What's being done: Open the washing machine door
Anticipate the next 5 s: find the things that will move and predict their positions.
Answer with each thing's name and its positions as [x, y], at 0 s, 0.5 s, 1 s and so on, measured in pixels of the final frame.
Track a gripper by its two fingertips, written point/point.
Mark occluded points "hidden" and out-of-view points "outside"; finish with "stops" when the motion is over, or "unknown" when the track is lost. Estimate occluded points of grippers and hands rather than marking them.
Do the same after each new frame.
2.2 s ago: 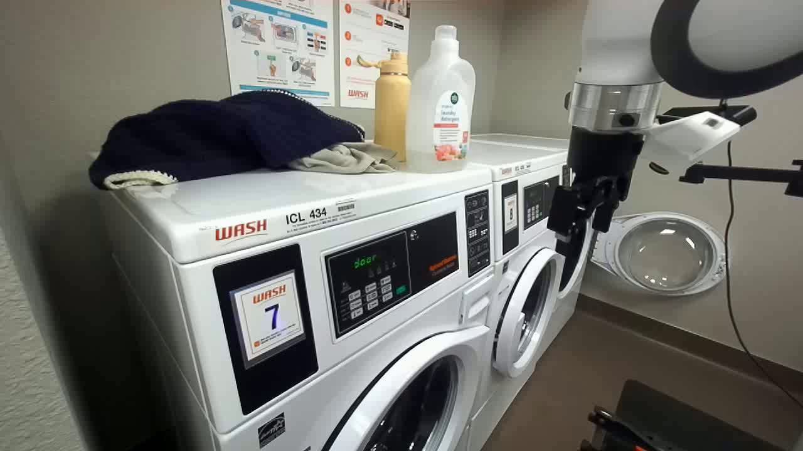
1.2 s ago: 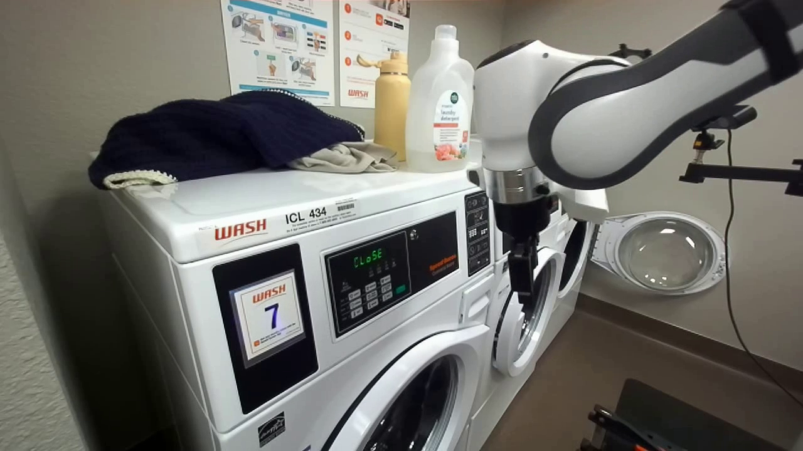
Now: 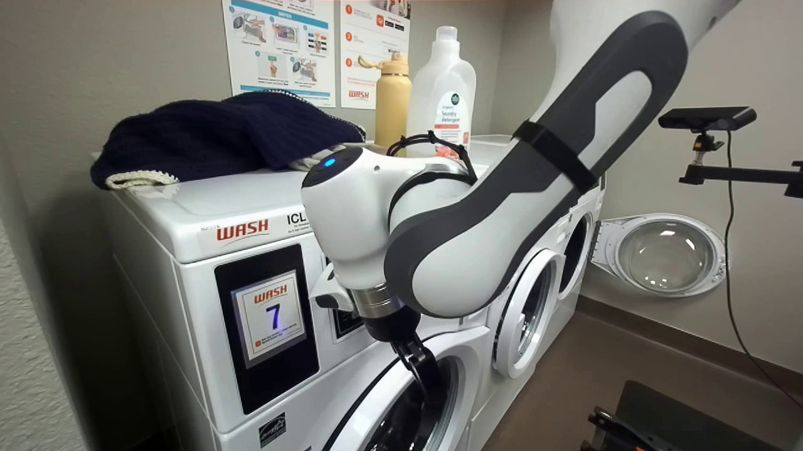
gripper: [401, 349]/[430, 388] [415, 390]/[454, 429] [417, 403]/[457, 444] [418, 409]/[462, 443] [396, 420]/[442, 449] [380, 438]/outside [373, 434]/[424, 448] [364, 420]/[416, 431] [366, 420]/[416, 428] [364, 414]/[414, 423] [364, 407]/[413, 417]

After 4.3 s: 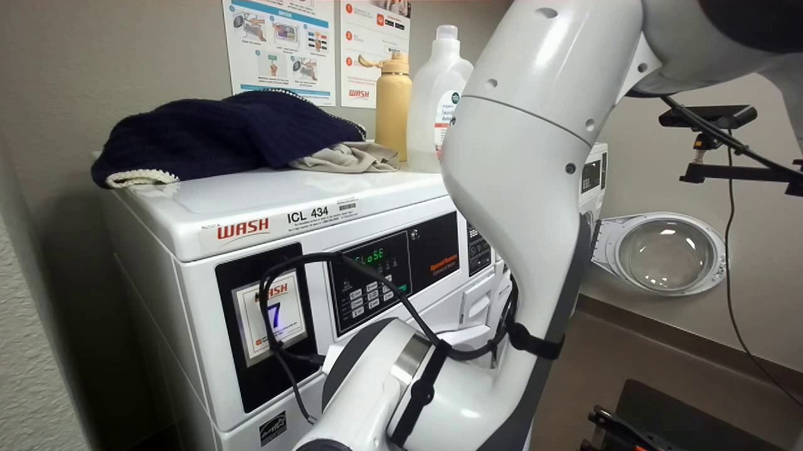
round white washing machine door: [412, 401] [412, 401] [412, 401] [412, 401] [412, 401] [413, 402] [419, 404] [428, 408] [443, 413] [474, 418] [487, 418]
gripper: [364, 418]/[414, 427] [364, 407]/[413, 417] [364, 406]/[413, 417] [365, 409]/[413, 425] [373, 436]/outside outside outside outside outside outside outside

